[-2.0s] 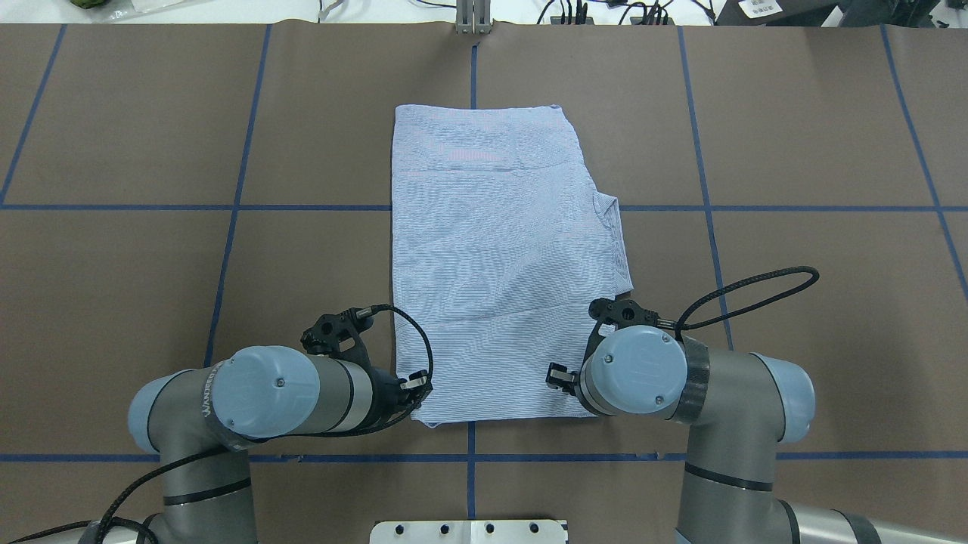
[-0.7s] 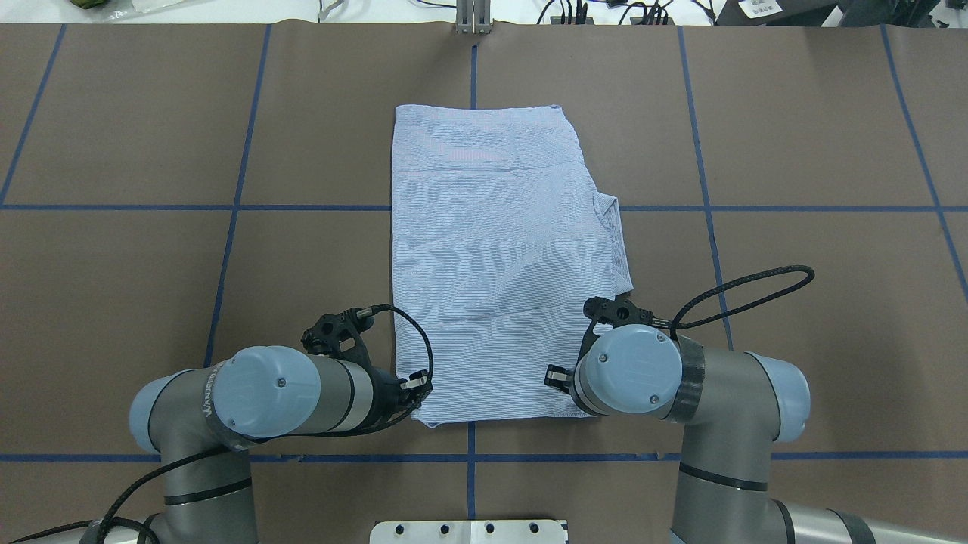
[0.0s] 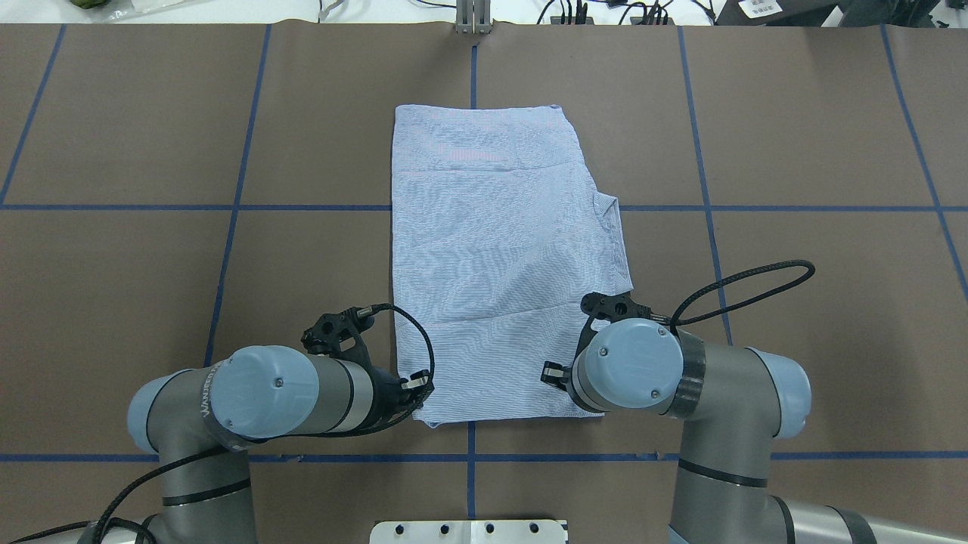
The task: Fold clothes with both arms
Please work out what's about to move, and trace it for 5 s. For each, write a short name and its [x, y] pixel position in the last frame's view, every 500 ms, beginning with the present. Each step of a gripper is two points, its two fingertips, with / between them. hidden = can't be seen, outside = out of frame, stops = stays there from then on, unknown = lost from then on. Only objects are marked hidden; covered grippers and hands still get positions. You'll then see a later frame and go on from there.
light blue striped shirt: [502, 267] [502, 267] [491, 290] [471, 333] [450, 387] [442, 408] [439, 411] [438, 391] [435, 356] [431, 333] [428, 317]
robot's left gripper: [417, 400]/[418, 400] [417, 400]/[418, 399] [420, 411]/[421, 410] [408, 470]/[409, 470] [366, 539]/[367, 538] outside outside [347, 448]/[348, 447] [332, 317]/[333, 317] [329, 261]/[329, 261] [317, 236]/[317, 236]
robot's right gripper: [578, 390]/[579, 390] [579, 392]/[581, 392] [581, 405]/[582, 406] [575, 440]/[576, 440] [574, 501]/[575, 502] [575, 541]/[576, 542] [573, 527]/[574, 528] [553, 446]/[554, 447] [536, 339]/[538, 340] [508, 264]/[510, 264] [496, 226]/[497, 227]

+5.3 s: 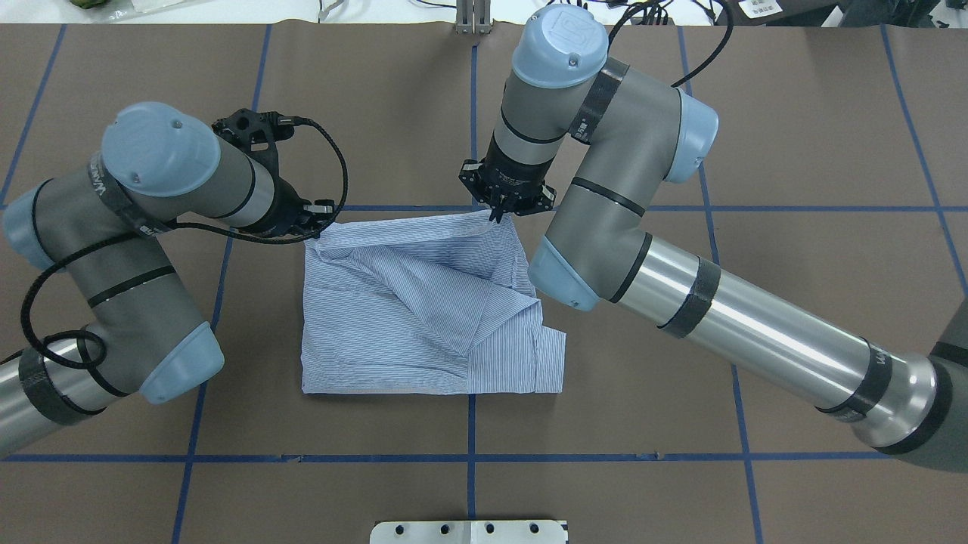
robot's left gripper: [315, 231]/[316, 231] [315, 230]/[318, 230] [283, 218]/[328, 211] [247, 188]/[304, 180] [214, 165]/[273, 161] [155, 132]/[216, 133] [142, 125]/[205, 126] stops
robot's right gripper: [494, 217]/[495, 218] [491, 213]/[493, 214] [469, 195]/[511, 209] [437, 214]/[494, 231] [412, 239]/[468, 246] [387, 244]/[441, 244] [381, 212]/[434, 209] [377, 178]/[431, 177] [390, 214]/[447, 218] [389, 262]/[443, 282] [379, 308]/[431, 331]

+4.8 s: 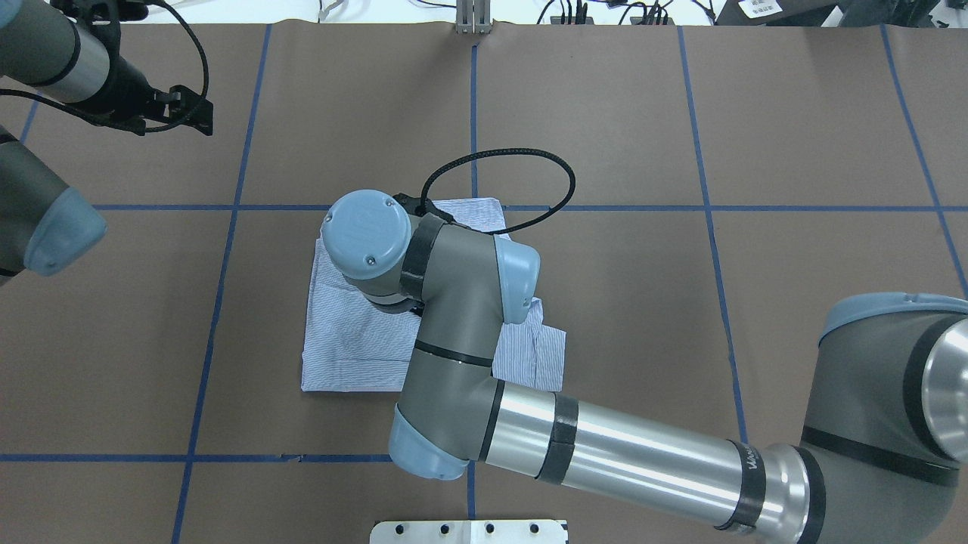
robot's right gripper: [380, 292]/[433, 316] [383, 327]/[434, 351] [394, 319]/[445, 342] [410, 281]/[461, 302] [415, 268]/[466, 288] [419, 271]/[463, 288] [439, 280]/[455, 286] [451, 288]/[458, 291] [448, 296]/[448, 296] [449, 265]/[449, 265] [466, 219]/[466, 219]

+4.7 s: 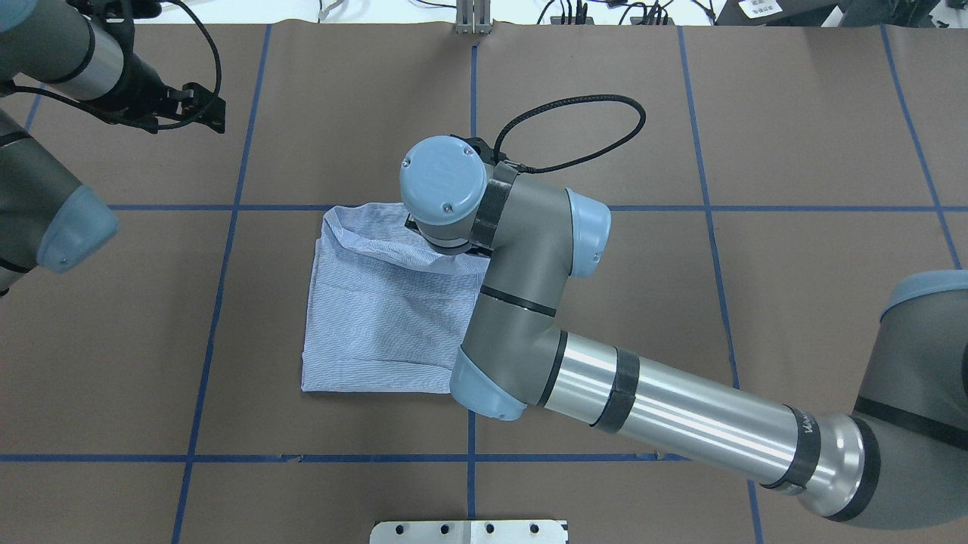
light blue striped shirt: [427, 298] [431, 291] [435, 284] stops
robot's left gripper: [159, 127]/[221, 127] [162, 126]/[224, 127] [166, 125]/[227, 126] [168, 120]/[230, 122] [133, 106]/[196, 111] outside/[59, 113] outside outside outside outside outside
robot's right gripper: [455, 244]/[455, 244] [474, 208]/[474, 208] [492, 195]/[492, 195] [506, 156]/[541, 166] [637, 112]/[698, 112] [804, 114]/[869, 101] [927, 158]/outside [964, 171]/outside outside outside outside

